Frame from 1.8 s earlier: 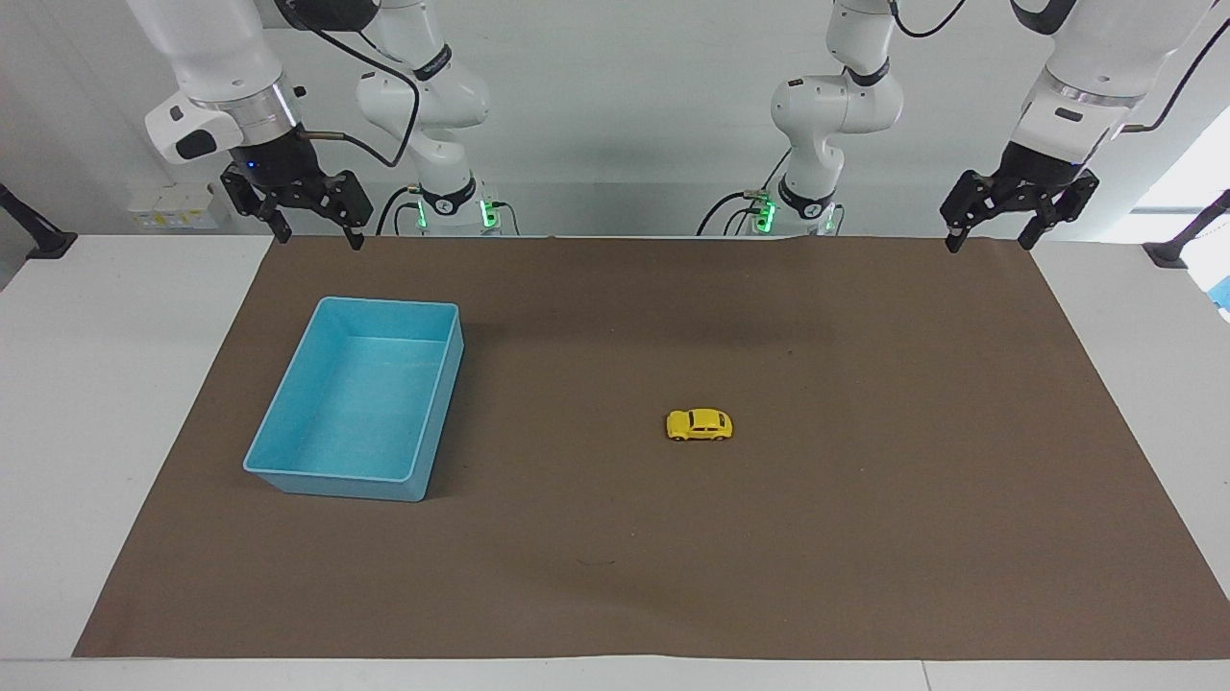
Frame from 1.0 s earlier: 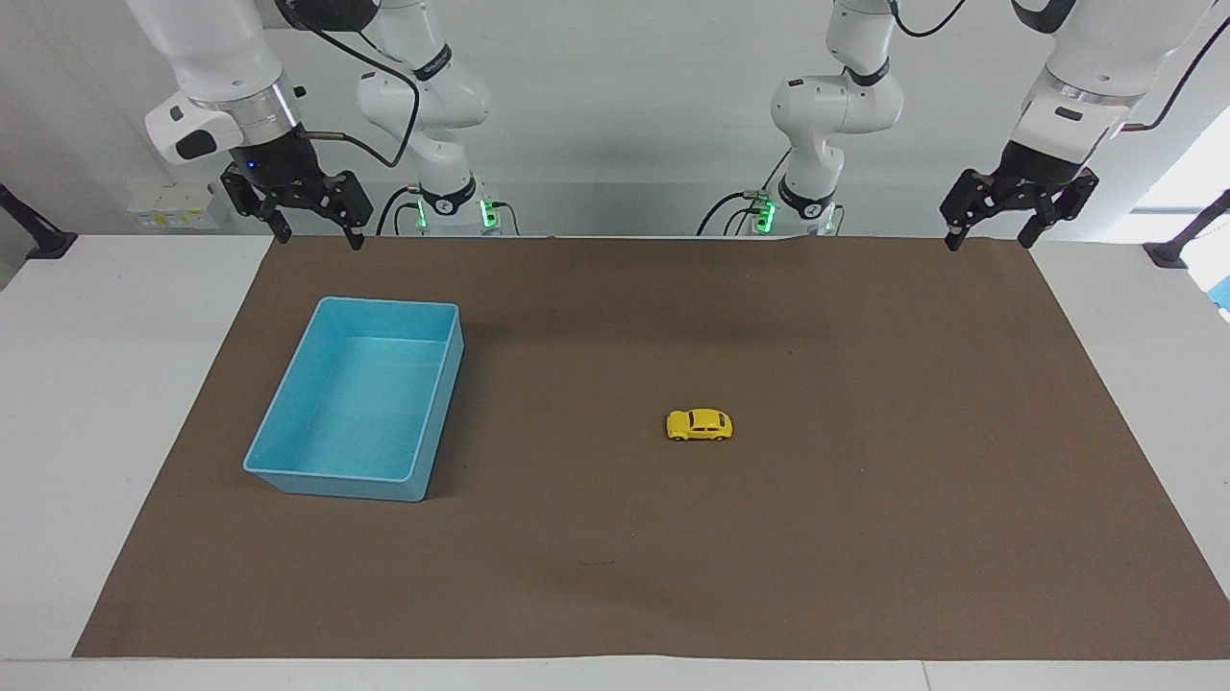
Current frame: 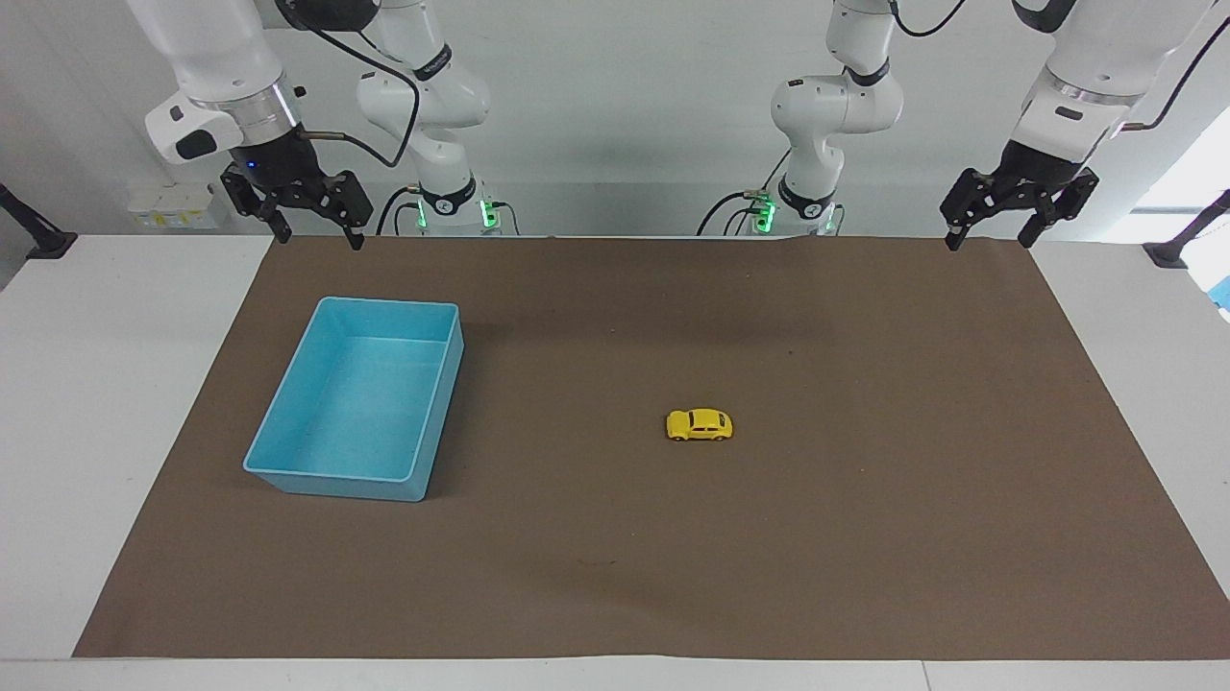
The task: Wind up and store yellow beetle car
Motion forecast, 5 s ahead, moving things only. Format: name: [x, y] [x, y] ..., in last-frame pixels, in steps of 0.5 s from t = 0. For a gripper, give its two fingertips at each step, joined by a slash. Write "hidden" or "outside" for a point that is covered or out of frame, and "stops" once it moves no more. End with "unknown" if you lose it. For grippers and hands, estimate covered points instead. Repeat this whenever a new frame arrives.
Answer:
robot's left gripper: [956, 244]/[1024, 241] [956, 244]/[1023, 241] [958, 244]/[1024, 241] [959, 244]/[1025, 241] [959, 255]/[1016, 242] [951, 281]/[990, 252] [952, 307]/[965, 265] [940, 332]/[929, 284] [888, 357]/[872, 308] [854, 375]/[835, 326] [809, 403]/[791, 353]

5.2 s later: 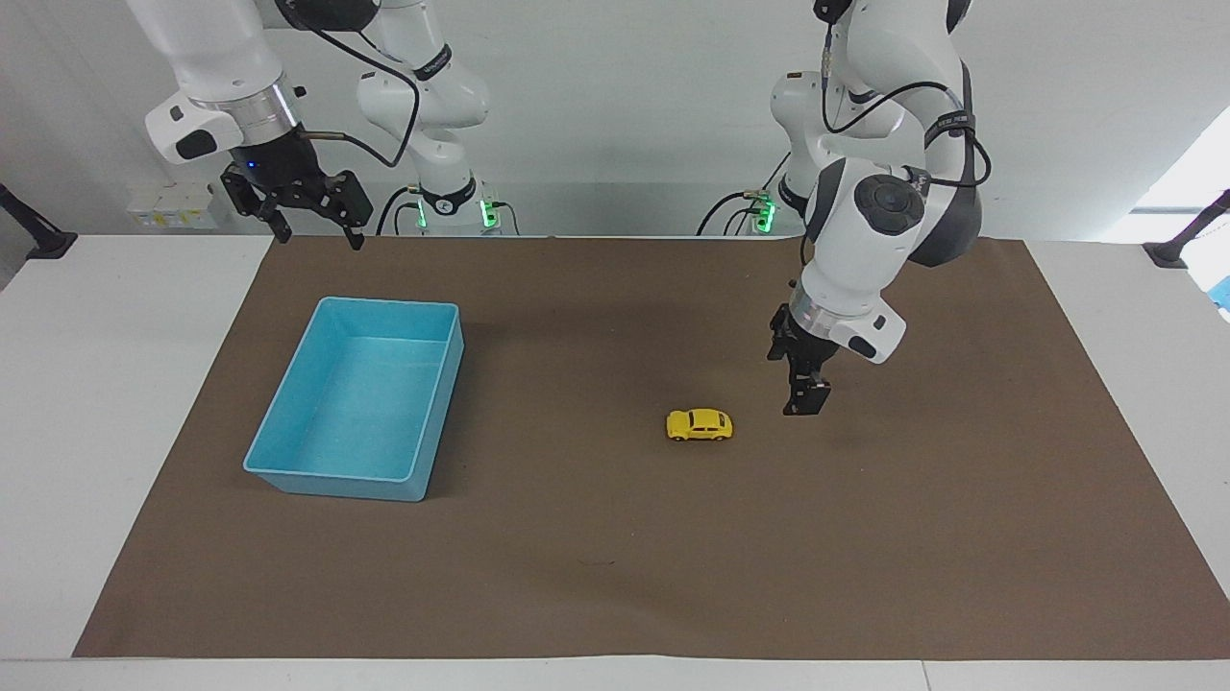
yellow beetle toy car: [700, 424] [700, 424] [700, 424] [700, 424] [700, 424] [700, 424] [702, 424] [716, 424] [753, 426] [764, 428] [719, 428]
robot's left gripper: [792, 412]/[776, 362] [763, 431]/[748, 382] [742, 439]/[729, 391] [722, 445]/[709, 398] [713, 446]/[701, 401] [710, 441]/[702, 410] [709, 438]/[703, 416] [725, 439]/[720, 416] [765, 441]/[759, 418] [778, 443]/[771, 418] [788, 442]/[775, 394]

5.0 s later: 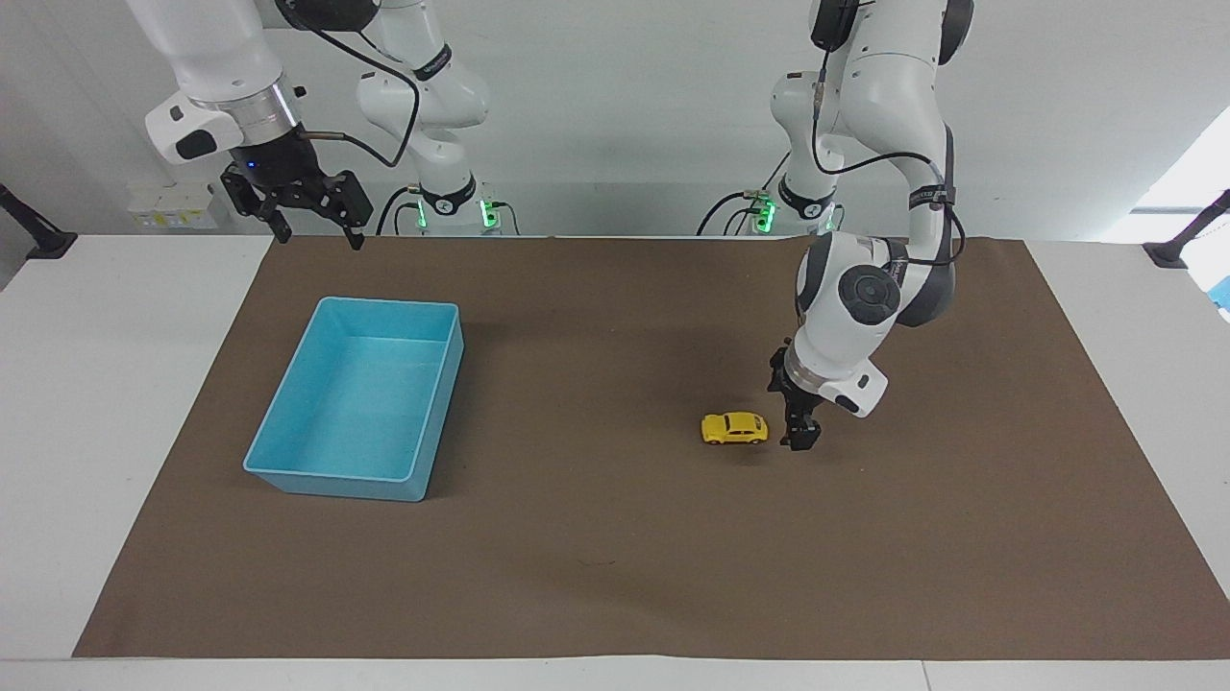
yellow beetle toy car: [734, 428] [573, 431] [495, 435] [482, 436] stops
robot's left gripper: [789, 443]/[776, 394] [788, 442]/[776, 394] [789, 442]/[776, 394] [790, 443]/[777, 395] [812, 444]/[799, 395] [828, 436]/[830, 388] [846, 419]/[870, 380] [875, 396]/[925, 376] [917, 361]/[978, 355] [925, 312]/[991, 310] [930, 281]/[998, 280]
robot's right gripper: [288, 238]/[356, 244] [288, 238]/[356, 244] [288, 238]/[356, 244] [288, 238]/[356, 244] [288, 238]/[356, 244] [289, 238]/[356, 244] [297, 239]/[365, 244] [322, 263]/[389, 267] [350, 300]/[414, 306] [392, 321]/[446, 340] [407, 317]/[447, 351]

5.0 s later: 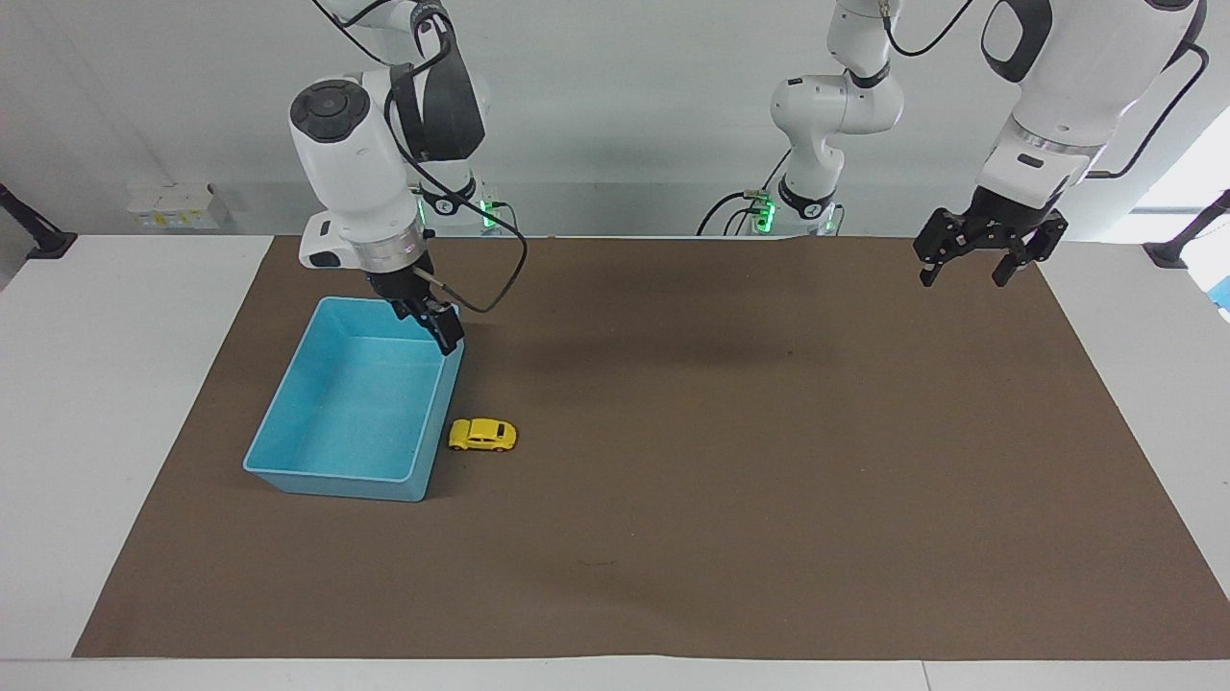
yellow beetle toy car: [482, 436] [482, 436] [482, 436] [482, 436] [482, 436] [482, 436] [482, 436] [481, 432] [483, 426] [490, 410] [489, 390]
robot's left gripper: [930, 281]/[998, 280] [927, 276]/[993, 276] [926, 259]/[994, 258] stops
robot's right gripper: [406, 317]/[447, 349] [425, 331]/[449, 372] [450, 344]/[458, 390] [467, 364]/[464, 411] [478, 390]/[476, 438] [477, 403]/[477, 449] [480, 404]/[480, 448] [482, 420]/[482, 442] [478, 418]/[478, 440] [499, 402]/[502, 424] [491, 376]/[505, 395]

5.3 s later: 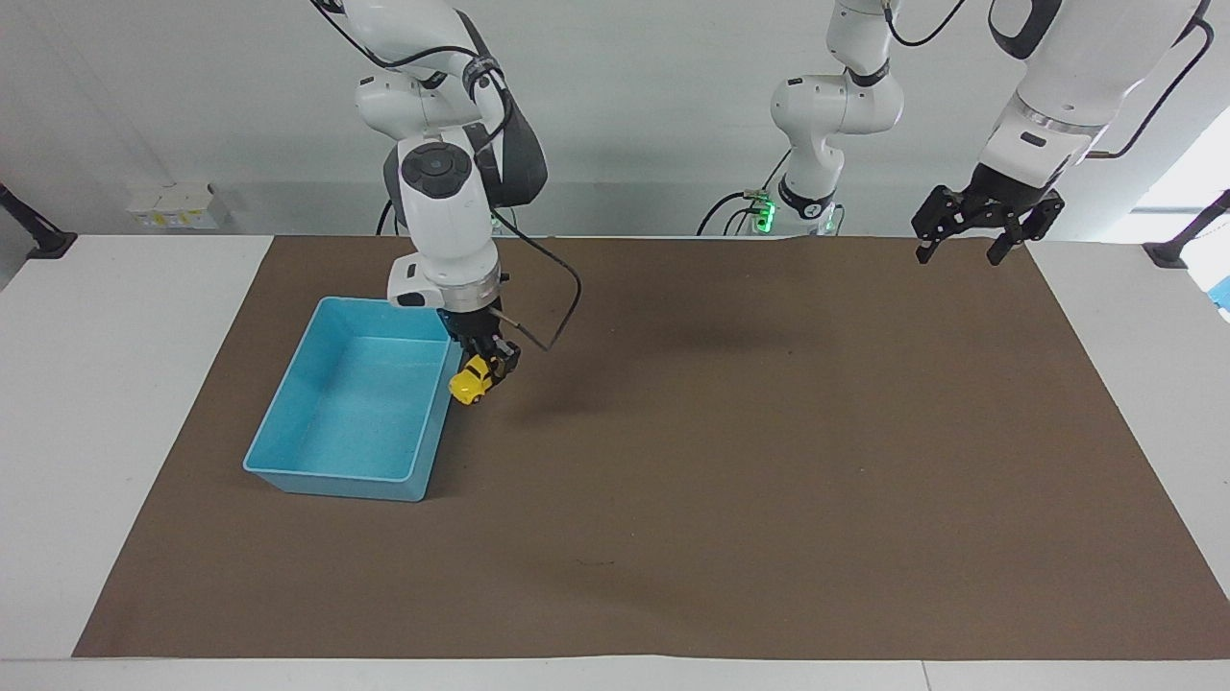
yellow beetle toy car: [477, 378] [445, 374] [376, 382] [358, 382] [367, 377] [367, 379] [373, 383] [379, 390] [384, 393] stops
robot's right gripper: [478, 364]/[497, 380] [440, 360]/[464, 371] [368, 369]/[394, 376] [352, 373]/[378, 377] [364, 366]/[389, 369] [364, 371]/[388, 374] [365, 376]/[389, 378] [370, 381]/[394, 383] [375, 386]/[399, 387] [369, 386]/[408, 387] [350, 383]/[402, 385]

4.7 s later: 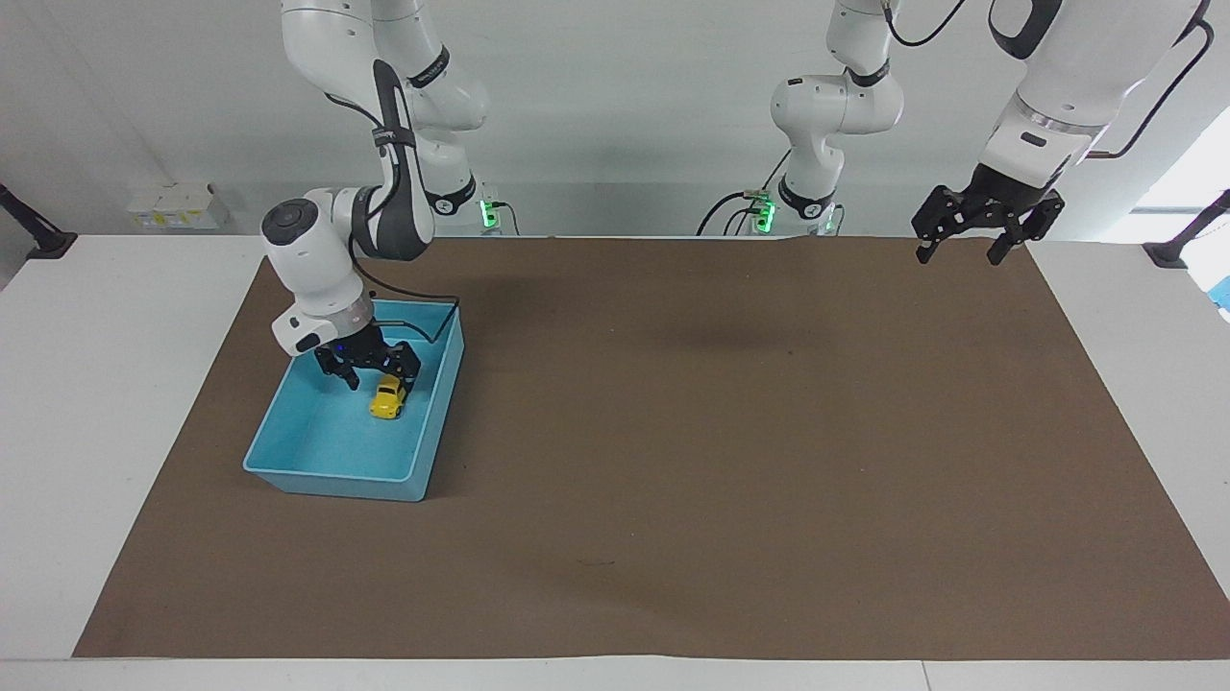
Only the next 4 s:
robot's right gripper: [357, 386]/[407, 388] [339, 377]/[394, 379] [339, 355]/[396, 357] [351, 320]/[411, 322] [326, 286]/[391, 287] [322, 260]/[389, 261] [318, 250]/[386, 248] [308, 251]/[378, 250] [306, 249]/[377, 248]

